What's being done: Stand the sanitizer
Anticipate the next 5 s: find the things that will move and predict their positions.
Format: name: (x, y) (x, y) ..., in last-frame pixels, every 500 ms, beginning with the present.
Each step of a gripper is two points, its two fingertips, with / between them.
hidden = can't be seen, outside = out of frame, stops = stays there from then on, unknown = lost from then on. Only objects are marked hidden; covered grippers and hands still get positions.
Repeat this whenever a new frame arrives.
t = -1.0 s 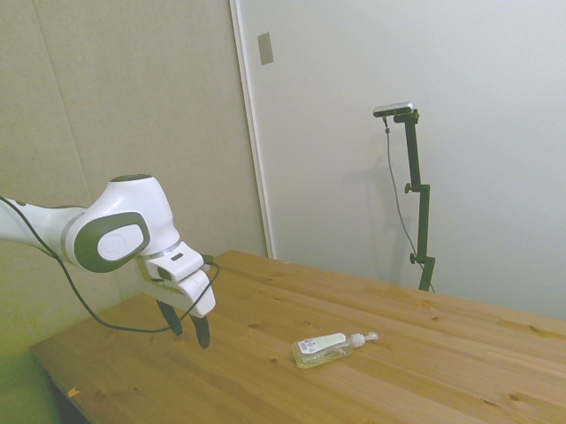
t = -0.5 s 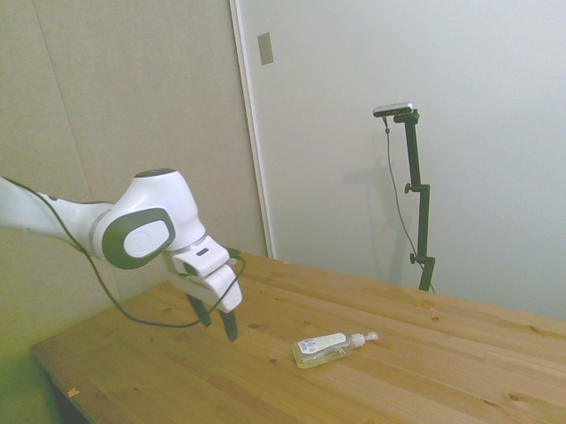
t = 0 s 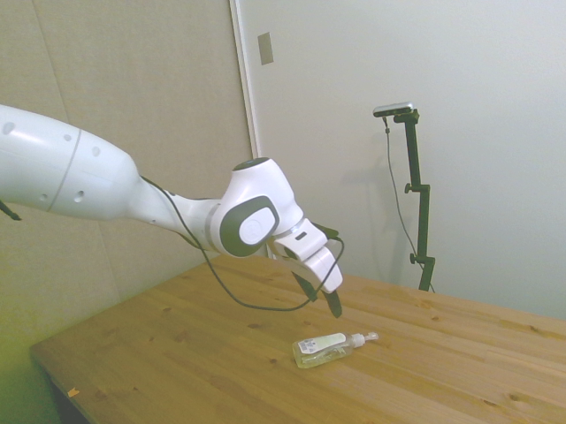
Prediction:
clear sanitizer pump bottle: (328, 349) (328, 349) (328, 349) (328, 349) (328, 349) (325, 352) (317, 322) (314, 306) (310, 298) (307, 299) (305, 304)
gripper: (335, 312)/(314, 298) (373, 332)/(351, 314) (385, 351)/(364, 332) (382, 351)/(361, 332) (368, 346)/(356, 334) (362, 342)/(358, 338) (344, 297)/(340, 294) (326, 274)/(322, 272) (318, 271)/(315, 268) (311, 274)/(308, 272) (311, 284)/(303, 277)

